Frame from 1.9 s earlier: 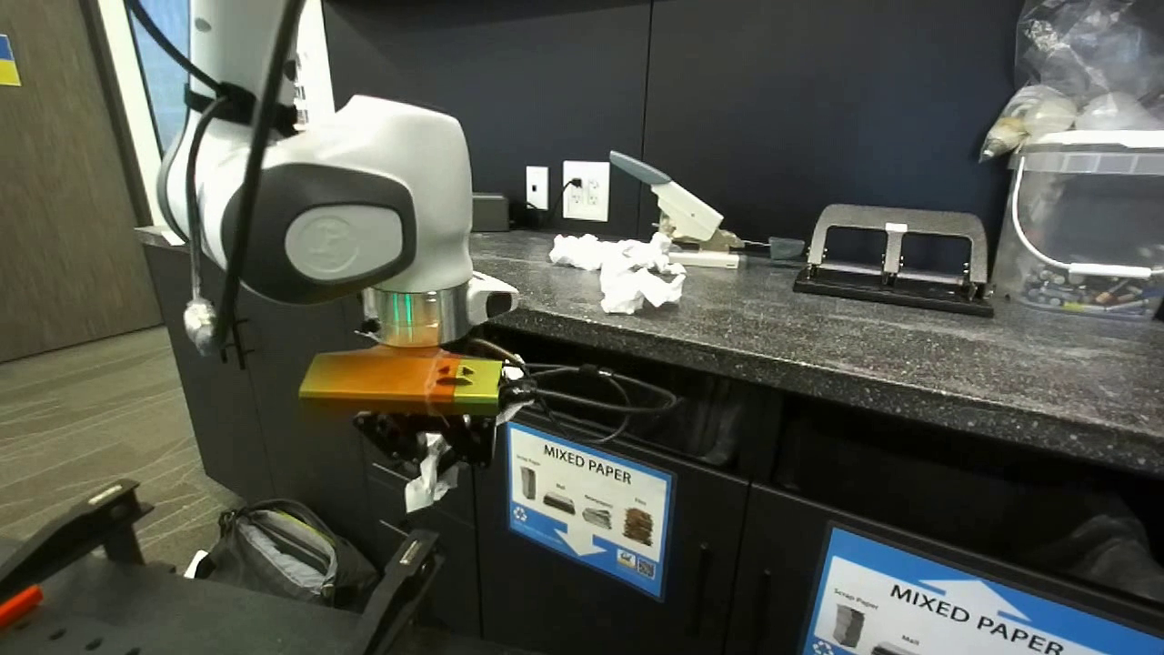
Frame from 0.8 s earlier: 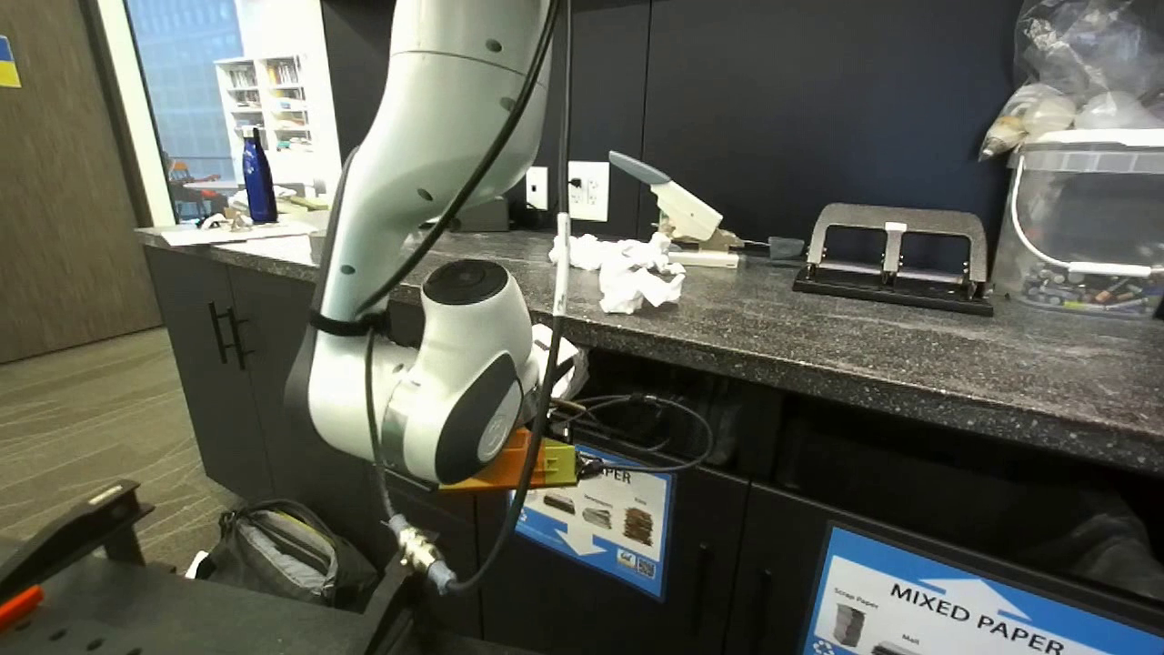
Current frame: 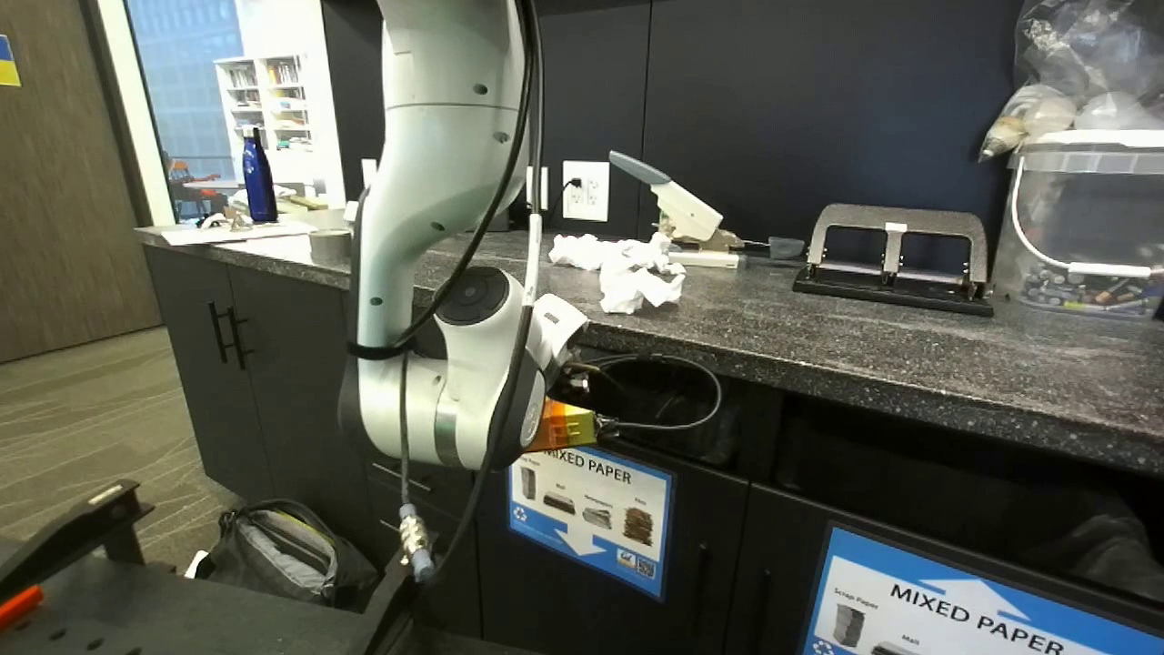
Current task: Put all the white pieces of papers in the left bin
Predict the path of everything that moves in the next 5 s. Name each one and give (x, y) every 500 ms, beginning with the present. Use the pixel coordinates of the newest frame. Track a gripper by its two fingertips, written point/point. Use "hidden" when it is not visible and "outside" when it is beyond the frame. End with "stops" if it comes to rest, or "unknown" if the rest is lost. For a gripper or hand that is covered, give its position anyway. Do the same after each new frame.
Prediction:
gripper: (556, 407)/(551, 408) (564, 396)/(560, 397) (575, 392)/(566, 394) (589, 382)/(552, 389) (586, 388)/(533, 398) (568, 387)/(508, 397) (580, 323)/(514, 334) (608, 224)/(542, 238) (647, 245)/(588, 258) (675, 276)/(618, 287) (675, 294)/(632, 300)

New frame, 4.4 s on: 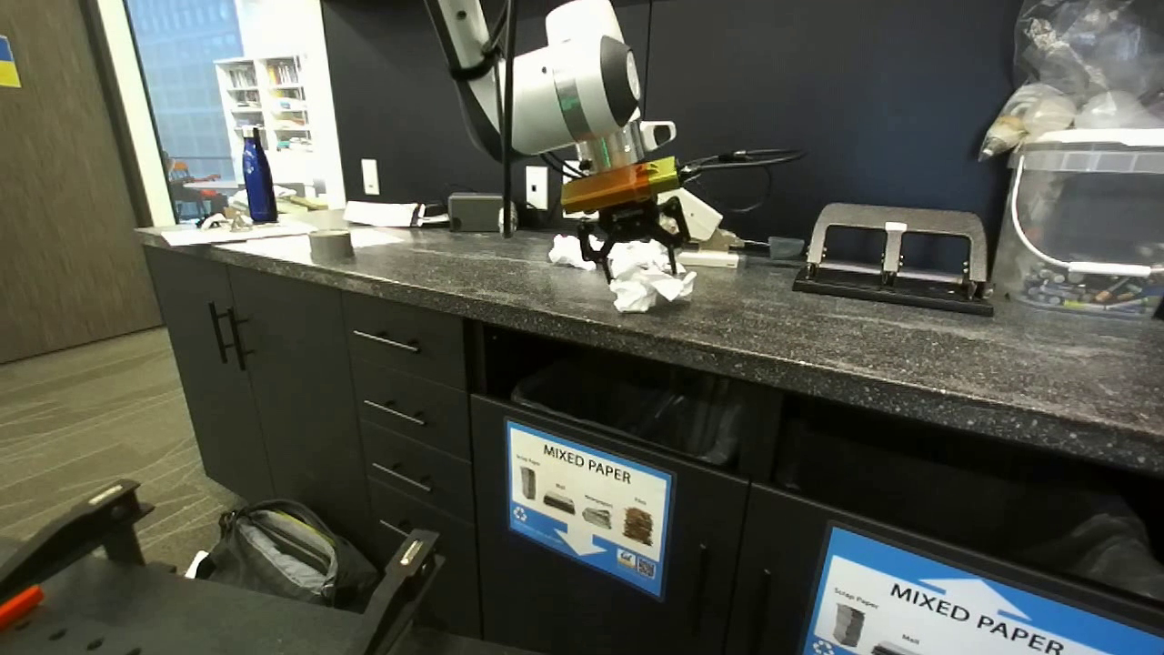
crumpled white paper: (648, 287) (652, 287) (653, 289) (628, 298) (574, 337) (508, 397) (480, 432) (522, 425) (563, 413) (588, 402) (601, 400)
gripper: (672, 270)/(614, 282) (678, 291)/(628, 298) (657, 298)/(639, 300) (644, 306)/(637, 306) (571, 342)/(563, 341) (504, 401)/(496, 399) (474, 421)/(466, 419) (500, 454)/(492, 452) (553, 419)/(547, 418) (576, 391)/(570, 391) (591, 393)/(585, 391)

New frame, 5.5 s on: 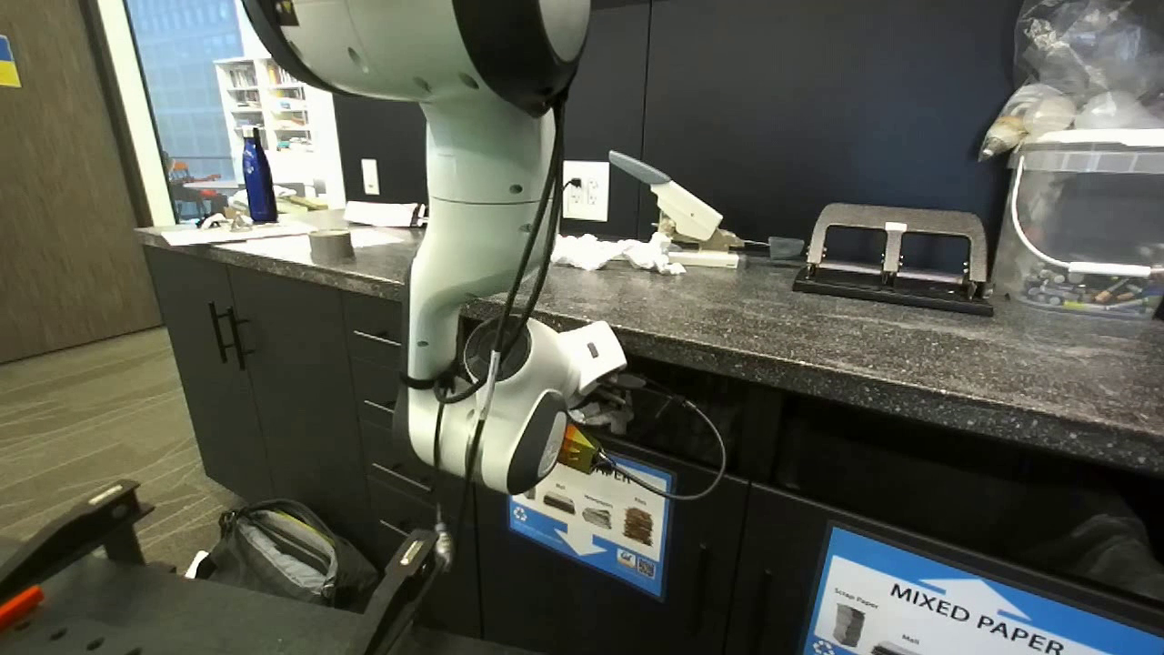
gripper: (598, 394)/(592, 392) (604, 397)/(578, 388) (599, 396)/(550, 380) (565, 397)/(511, 383) (518, 366)/(456, 358) (557, 246)/(497, 249) (623, 220)/(569, 231) (666, 232)/(619, 248) (680, 239)/(638, 254) (690, 251)/(648, 265) (684, 267)/(657, 274)

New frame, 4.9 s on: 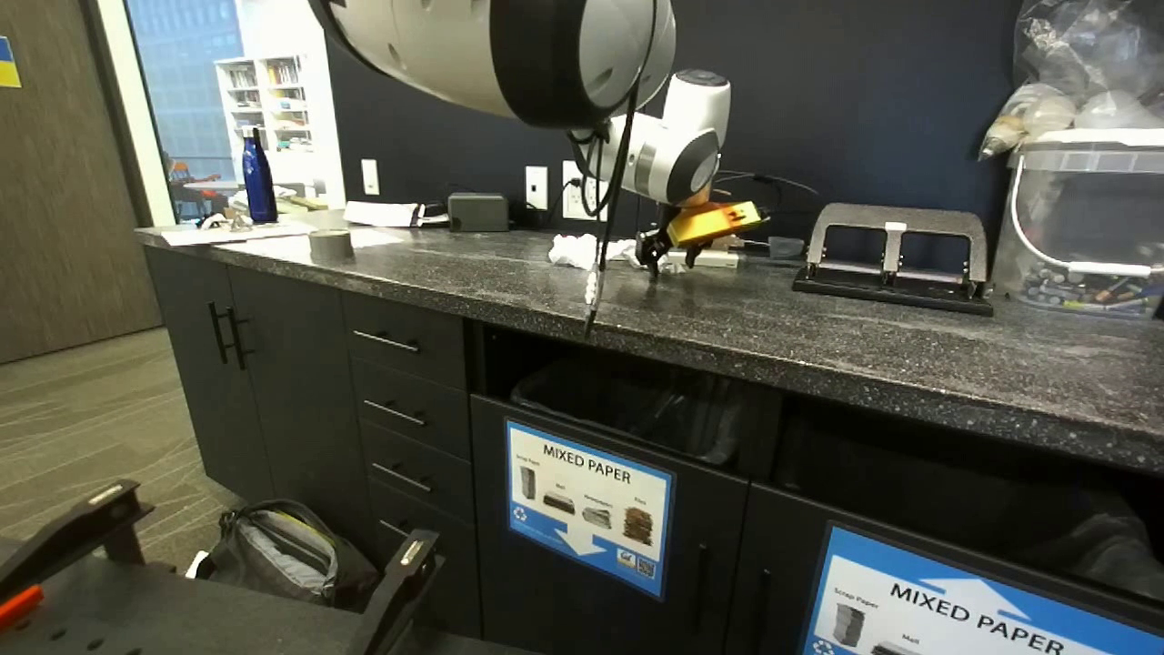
crumpled white paper: (648, 255) (644, 256) (644, 257) (643, 259) (637, 267) (631, 275) (626, 281) (624, 283) (592, 299) (519, 361) (482, 420)
gripper: (689, 265)/(656, 275) (669, 271)/(661, 273) (669, 272)/(664, 274) (673, 275)/(667, 277) (687, 287)/(682, 288) (666, 302)/(662, 302) (651, 308)/(647, 307) (655, 305)/(650, 305) (622, 322)/(617, 321) (535, 386)/(528, 385) (461, 476)/(454, 474)

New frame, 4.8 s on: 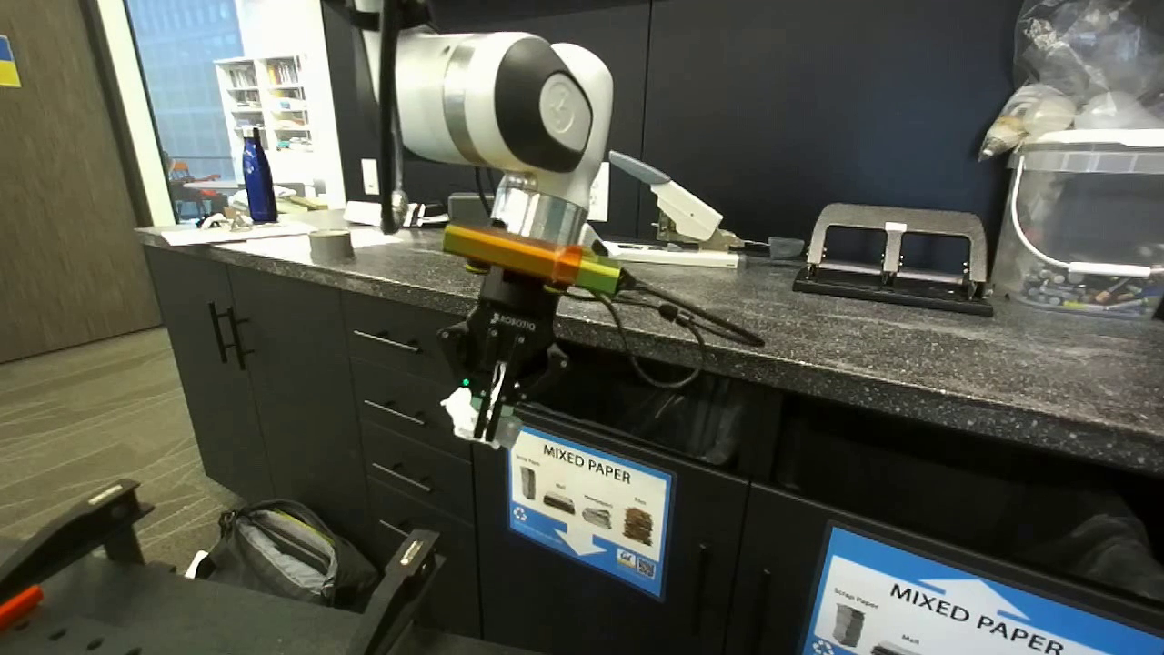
crumpled white paper: (478, 417) (486, 425) (495, 433) (555, 423) (586, 403) (602, 392) (615, 404) hidden hidden hidden hidden
gripper: (490, 437)/(483, 436) (443, 486)/(436, 485) (480, 455)/(474, 453) (537, 453)/(533, 451) (566, 424)/(562, 421) (584, 410)/(580, 407) (600, 411)/(596, 408) (616, 423)/(590, 406) (610, 423)/(563, 397) (542, 394)/(484, 376) (519, 318)/(450, 313)

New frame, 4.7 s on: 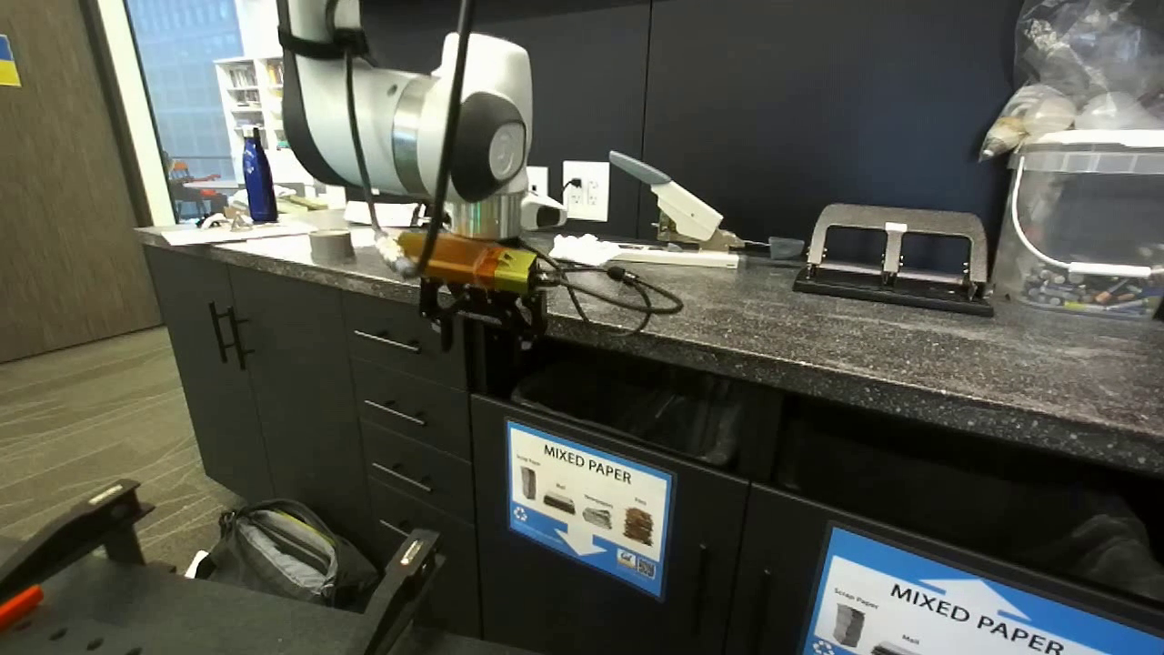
gripper: (516, 361)/(451, 349) (541, 286)/(474, 287) (580, 257)/(523, 264) (600, 268)/(551, 278) (626, 266)/(581, 276) (632, 264)/(589, 272) (624, 268)/(581, 270) (624, 262)/(582, 265) (619, 260)/(584, 263) (605, 265)/(595, 266) (603, 267)/(598, 267)

